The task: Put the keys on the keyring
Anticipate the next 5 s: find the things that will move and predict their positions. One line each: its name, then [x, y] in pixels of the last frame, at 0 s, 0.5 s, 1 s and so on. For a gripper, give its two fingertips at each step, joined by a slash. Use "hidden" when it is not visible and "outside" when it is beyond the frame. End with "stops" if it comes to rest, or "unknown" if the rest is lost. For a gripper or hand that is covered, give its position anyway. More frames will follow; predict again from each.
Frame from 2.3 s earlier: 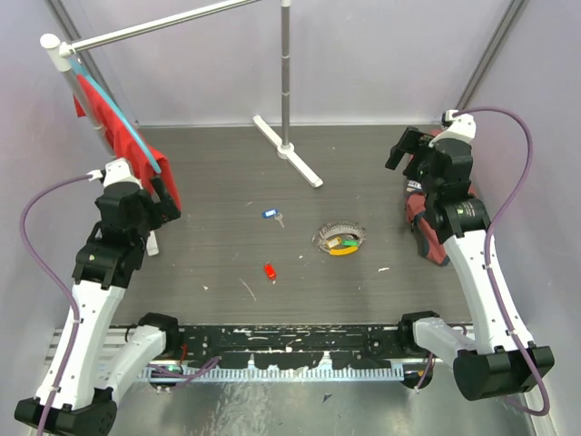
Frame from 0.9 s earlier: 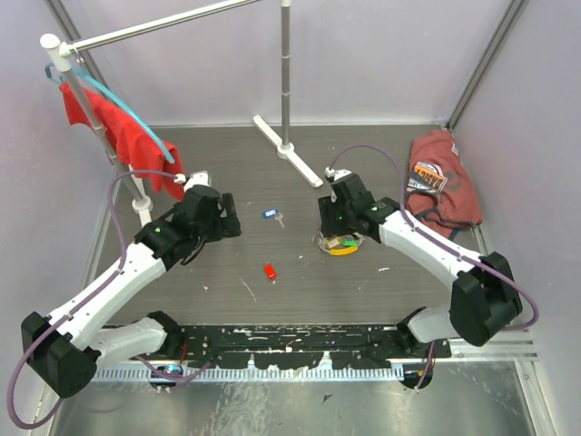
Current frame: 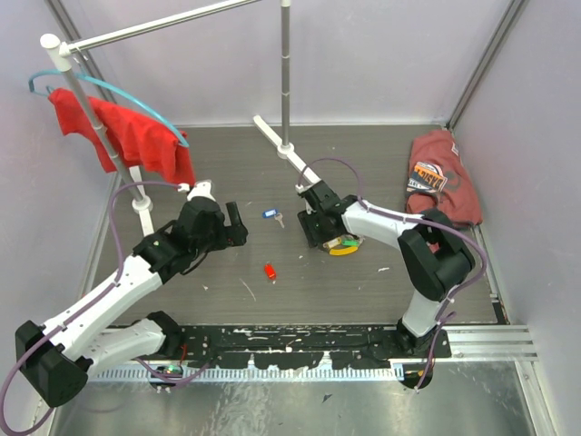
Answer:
large metal keyring with yellow grip: [340, 239] [334, 239] [332, 241] [333, 241] [334, 241] [334, 241] [333, 245] [331, 244] [328, 238] [327, 230] [325, 224]
robot's left gripper: [216, 235]/[245, 230] [216, 235]/[245, 230] [218, 227]/[246, 222] [221, 226]/[250, 222] [219, 226]/[248, 222] [218, 227]/[247, 223] [217, 227]/[246, 223] [224, 226]/[253, 222] [254, 221]/[280, 219] [289, 212]/[307, 215] [306, 208]/[319, 212]
robot's right gripper: [312, 245]/[324, 240] [312, 238]/[312, 238] [306, 223]/[306, 223] [310, 242]/[329, 231] [314, 258]/[326, 248] [321, 256]/[332, 247] [316, 254]/[321, 250] [308, 240]/[313, 238] [309, 227]/[314, 226] [310, 207]/[315, 208] [313, 193]/[317, 194]

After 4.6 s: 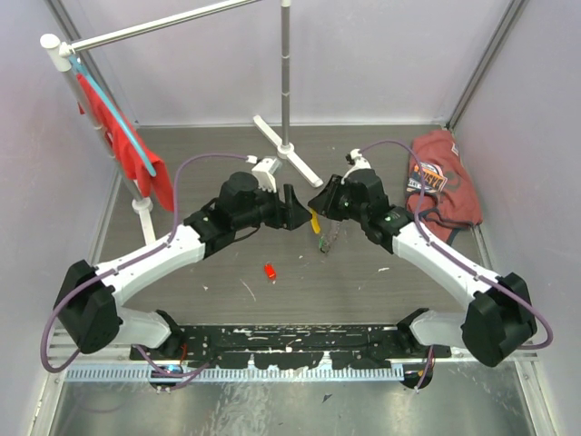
large metal keyring with yellow grip: [327, 229] [325, 223] [322, 216] [312, 209] [284, 202] [251, 223] [238, 224] [254, 215] [261, 209] [263, 204] [272, 188]
robot's left gripper: [293, 211]/[310, 214] [306, 207]/[319, 212] [317, 199]/[318, 199] [309, 200]/[309, 200] [279, 187]/[279, 187] [250, 218]/[250, 218] [236, 220]/[236, 220] [245, 208]/[245, 208] [260, 212]/[260, 212] [252, 203]/[252, 203] [261, 190]/[261, 190]
robot's right gripper: [311, 204]/[316, 205] [313, 192]/[318, 194] [314, 190]/[318, 192] [312, 180]/[327, 185] [335, 174]/[357, 173] [322, 186]/[341, 179] [317, 197]/[335, 185] [314, 197]/[329, 178] [315, 211]/[325, 186] [321, 203]/[332, 177] [316, 195]/[326, 172]

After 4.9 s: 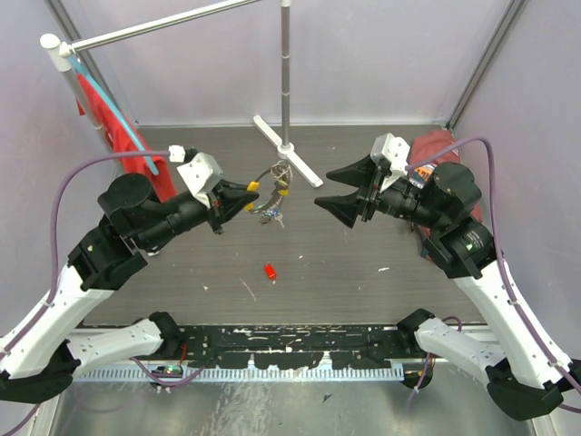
large metal keyring with yellow grip: [271, 190] [279, 182] [280, 175] [282, 172] [284, 169] [285, 171] [287, 172] [289, 172] [290, 172] [287, 183] [291, 201]
robot's left gripper: [258, 191]/[258, 191] [263, 183]/[263, 183] [267, 176]/[267, 176] [270, 172]/[270, 172] [273, 171]/[273, 171] [274, 172]/[274, 172] [275, 172]/[275, 172] [277, 173]/[277, 173] [279, 174]/[279, 174] [278, 173]/[282, 180] [277, 184]/[285, 204]
robot's right gripper: [316, 198]/[327, 174] [321, 168]/[328, 152] [316, 146]/[321, 140] [311, 145]/[312, 143] [306, 147]/[306, 146] [303, 147]/[304, 147] [303, 147]/[304, 147] [302, 148]/[303, 148] [302, 149]/[302, 149] [303, 151]/[303, 151] [303, 173]/[303, 173]

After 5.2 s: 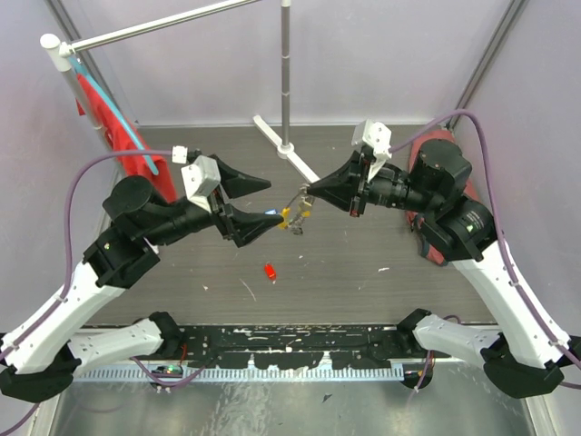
large metal keyring with yellow grip: [295, 211] [306, 239] stops
robot's left gripper: [272, 185]/[284, 216] [295, 195]/[296, 203] [304, 204]/[304, 213] [313, 212]/[313, 218] [313, 211]/[313, 221] [310, 209]/[311, 222] [311, 210]/[311, 223] stops
robot's right gripper: [308, 188]/[308, 188] [317, 215]/[317, 215] [321, 222]/[321, 222] [321, 220]/[321, 220] stops

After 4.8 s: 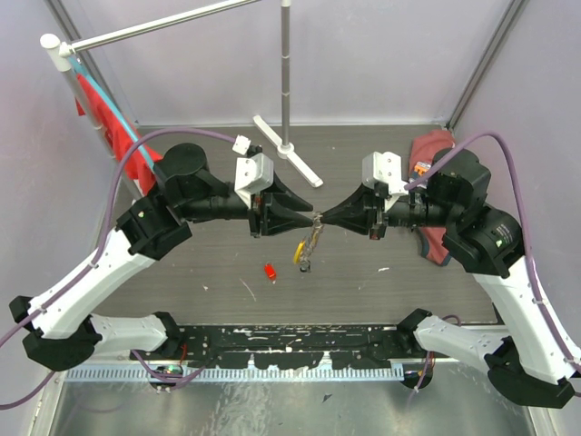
robot's left gripper: [313, 210]/[314, 222] [317, 216]/[317, 219] [318, 217]/[318, 219] [317, 214]/[317, 214] [312, 211]/[312, 211] [312, 211]/[312, 211] [313, 211]/[313, 211] [314, 213]/[314, 213] [305, 194]/[308, 221] [315, 201]/[317, 212] [316, 209]/[316, 211]
robot's right gripper: [321, 216]/[321, 216] [319, 218]/[319, 218] [319, 218]/[319, 218] [319, 219]/[319, 213] [331, 222]/[333, 210] [321, 219]/[324, 204] [316, 218]/[318, 208] [314, 215]/[314, 215] [318, 212]/[318, 212] stops

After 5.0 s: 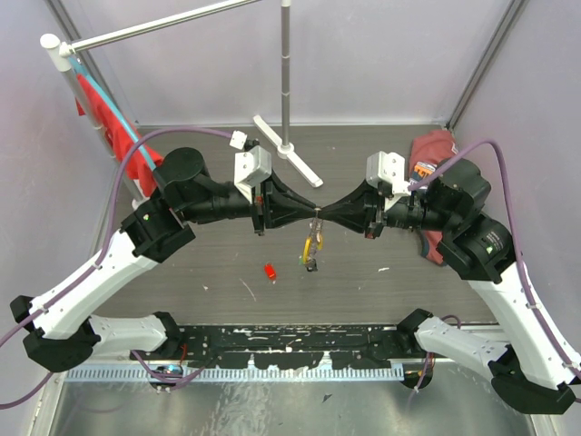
large metal keyring with yellow grip: [312, 240] [308, 240] [304, 241] [302, 246] [300, 248] [301, 246] [306, 240] [306, 246] [306, 235] [304, 233] [298, 244]
robot's left gripper: [316, 209]/[316, 211] [315, 211]/[315, 211] [304, 214]/[304, 214] [303, 219]/[303, 219] [302, 222]/[302, 222] [302, 224]/[302, 224] [290, 205]/[293, 233] [294, 199]/[296, 216] [297, 196]/[297, 216] [307, 204]/[307, 208] [306, 208]/[306, 208]
robot's right gripper: [318, 212]/[318, 212] [318, 214]/[319, 208] [322, 221]/[325, 204] [310, 224]/[311, 210] [306, 228]/[306, 217] [303, 226]/[303, 226] [310, 222]/[310, 222] [312, 208]/[312, 208] [306, 204]/[306, 204] [305, 206]/[305, 206] [306, 213]/[306, 203]

